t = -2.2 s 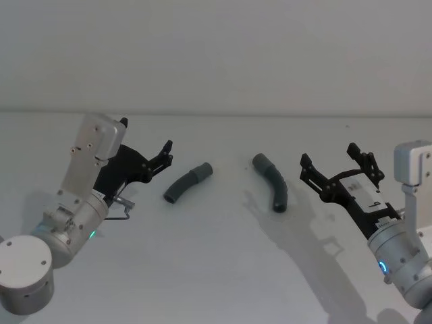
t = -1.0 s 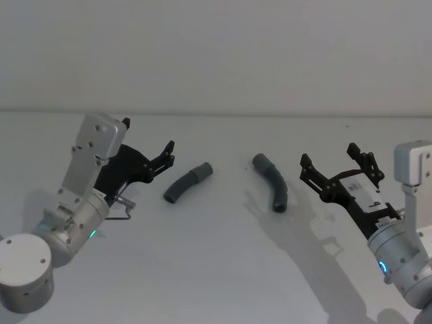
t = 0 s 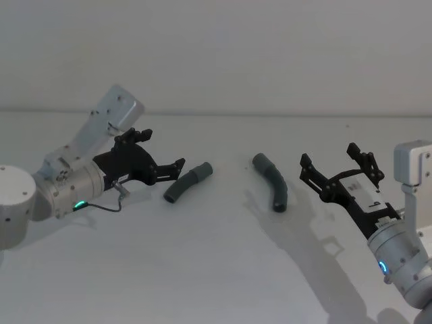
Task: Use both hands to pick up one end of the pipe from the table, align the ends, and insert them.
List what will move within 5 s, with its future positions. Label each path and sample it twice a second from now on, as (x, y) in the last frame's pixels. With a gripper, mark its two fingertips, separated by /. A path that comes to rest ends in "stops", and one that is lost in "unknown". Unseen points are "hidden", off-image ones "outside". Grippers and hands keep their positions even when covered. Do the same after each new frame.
robot's left gripper: (152, 131)/(183, 160) (159, 136)/(186, 166) (169, 141)/(195, 169) (178, 147)/(203, 174) (179, 150)/(204, 177) (179, 153)/(204, 179) (177, 157)/(202, 182) (175, 158)/(201, 183) (178, 161)/(199, 181) (183, 167)/(192, 176) (183, 167)/(191, 175)

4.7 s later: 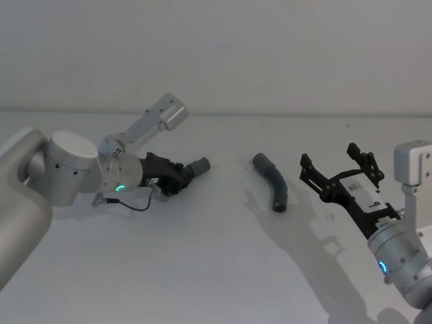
robot's right gripper: (305, 157)/(349, 146) (305, 158)/(349, 146) (301, 160)/(345, 148) (279, 176)/(320, 158) (269, 171)/(307, 154) (265, 165)/(302, 150) (260, 169)/(296, 155) (257, 177)/(291, 163) (254, 184)/(288, 170) stops

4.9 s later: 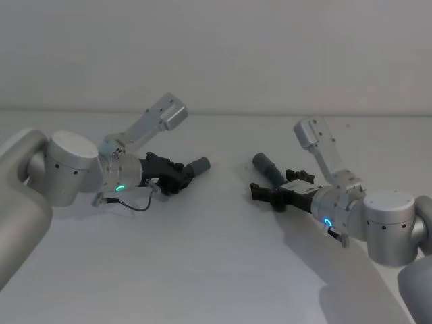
gray corrugated pipe with white connector: (189, 173) (189, 173) (189, 173) (192, 172) (201, 163) (211, 148) (198, 142) (199, 143) (200, 150) (201, 159) (201, 164)
gray corrugated pipe with socket: (274, 180) (274, 180) (267, 180) (267, 177) (265, 167) (265, 149) (280, 151) (287, 168) (285, 177) (283, 183) (281, 185)
robot's left gripper: (183, 167)/(191, 175) (183, 167)/(191, 175) (183, 167)/(191, 175) (183, 167)/(191, 175) (195, 159)/(203, 167) (207, 141)/(214, 150) (192, 134)/(198, 145) (192, 134)/(197, 145) (198, 142)/(201, 154) (194, 151)/(196, 164) (194, 155)/(195, 168)
robot's right gripper: (253, 187)/(286, 173) (255, 186)/(283, 174) (263, 183)/(275, 178) (265, 183)/(274, 179) (262, 172)/(272, 167) (262, 155)/(271, 148) (279, 157)/(286, 147) (290, 177)/(295, 165) (285, 183)/(290, 170) (283, 189)/(287, 176) (284, 195)/(288, 183)

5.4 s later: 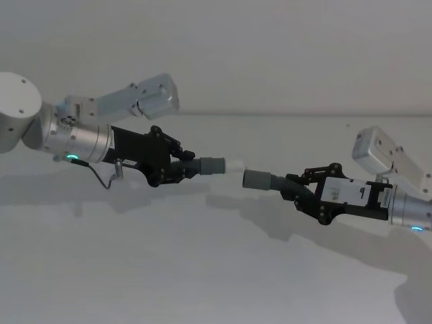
gray corrugated pipe with white connector: (202, 167) (203, 168) (202, 167) (203, 169) (206, 171) (209, 171) (210, 171) (208, 171) stops
gray corrugated pipe with socket: (281, 185) (281, 179) (283, 178) (282, 175) (280, 175) (279, 178) (278, 178) (278, 176) (279, 177) (279, 180) (280, 181)
robot's left gripper: (194, 157)/(196, 170) (195, 159)/(196, 172) (193, 158)/(195, 170) (195, 160)/(197, 173) (199, 162)/(201, 174) (203, 161)/(205, 173) (204, 160)/(206, 173) (202, 160)/(204, 173) stops
robot's right gripper: (283, 192)/(287, 180) (283, 186)/(288, 174) (285, 186)/(290, 174) (284, 183)/(289, 171) (282, 180)/(287, 168) (280, 184)/(285, 172) (280, 183)/(285, 171) (280, 181)/(285, 170) (281, 182)/(286, 171) (281, 185)/(286, 174) (282, 188)/(286, 177)

